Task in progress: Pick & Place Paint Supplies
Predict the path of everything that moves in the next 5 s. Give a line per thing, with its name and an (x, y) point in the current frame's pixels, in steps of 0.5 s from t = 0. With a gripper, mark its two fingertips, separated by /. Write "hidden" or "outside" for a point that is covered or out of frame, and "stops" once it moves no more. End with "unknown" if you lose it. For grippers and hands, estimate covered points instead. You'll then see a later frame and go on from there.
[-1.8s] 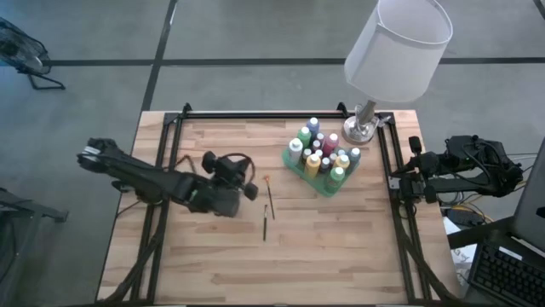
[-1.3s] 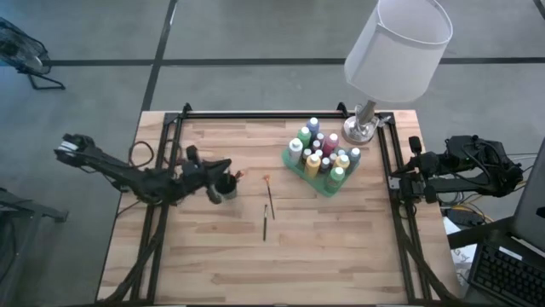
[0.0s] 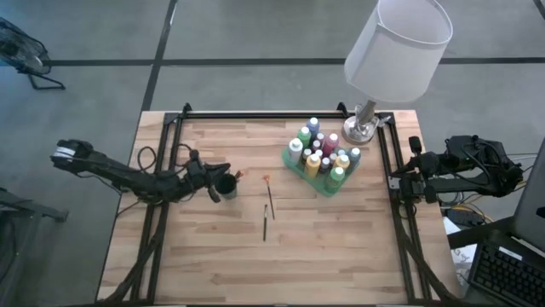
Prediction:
robot's left gripper: (230, 165)/(230, 165) (235, 170)/(235, 170) (235, 170)/(236, 172) (246, 169)/(248, 175) (273, 175)/(273, 177) (281, 187)/(285, 191) (281, 194)/(287, 200) (269, 205)/(276, 209) (261, 209)/(268, 211) (262, 206)/(269, 207) (264, 205)/(270, 206)

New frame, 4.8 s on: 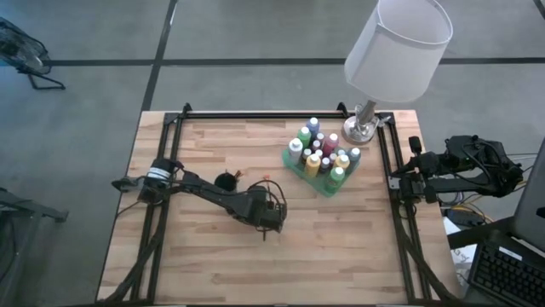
short black paintbrush: (265, 223) (266, 223) (262, 222) (262, 219) (265, 217) (269, 193) (259, 166) (249, 140) (248, 135) (260, 142) (241, 151)
robot's left gripper: (264, 205)/(270, 206) (264, 205)/(268, 206) (266, 206)/(267, 206) (269, 209)/(269, 209) (282, 204)/(282, 204) (288, 178)/(288, 178) (278, 152)/(278, 152) (258, 128)/(258, 129) (256, 119)/(256, 119) (269, 130)/(269, 130) (248, 140)/(248, 140)

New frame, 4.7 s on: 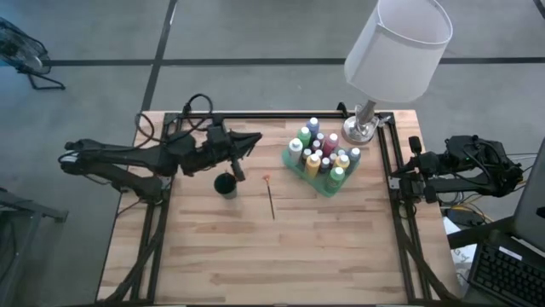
short black paintbrush: (255, 144) (232, 155) (225, 171) (227, 178) stops
robot's left gripper: (261, 132)/(261, 132) (236, 145)/(236, 145) (225, 163)/(225, 163) (228, 170)/(229, 170) (236, 176)/(236, 177) (237, 179)/(237, 179) (237, 176)/(237, 180) (241, 156)/(242, 163) (228, 124)/(230, 132) (253, 108)/(260, 114) (262, 118)/(274, 122)

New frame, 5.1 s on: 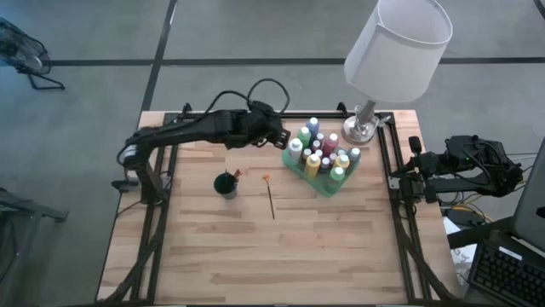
robot's left gripper: (266, 122)/(277, 126) (270, 143)/(280, 148) (262, 156)/(271, 162) (259, 169)/(268, 174) (261, 173)/(270, 176) (262, 173)/(271, 177) (264, 175)/(272, 177) (267, 177)/(270, 178) (272, 177)/(272, 177) (280, 173)/(280, 173) (287, 166)/(287, 166)

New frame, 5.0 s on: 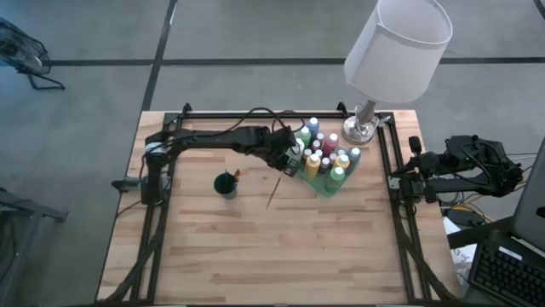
paintbrush with orange fan bristles: (275, 188) (279, 171) (272, 157) (259, 155) (246, 153) (229, 160) (223, 170) (220, 179) (226, 180) (229, 176) (228, 175)
robot's left gripper: (287, 166)/(287, 166) (287, 149)/(287, 149) (277, 130)/(277, 130) (259, 123)/(259, 123) (238, 132)/(238, 132) (220, 143)/(220, 143) (213, 156)/(213, 156) (218, 168)/(218, 168) (223, 177)/(223, 177) (222, 169)/(223, 175) (217, 157)/(218, 167)

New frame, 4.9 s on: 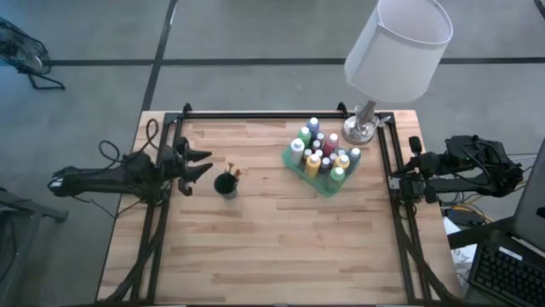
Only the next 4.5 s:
robot's left gripper: (217, 157)/(218, 167) (218, 160)/(218, 169) (212, 170)/(212, 181) (216, 178)/(215, 189) stops
robot's right gripper: (389, 177)/(389, 176) (389, 177)/(389, 176) (389, 177)/(389, 176) (389, 177)/(389, 176) (389, 177)/(389, 176) (389, 177)/(389, 176) (389, 176)/(389, 175) (408, 139)/(408, 139) (362, 168)/(362, 168) (344, 178)/(344, 178)

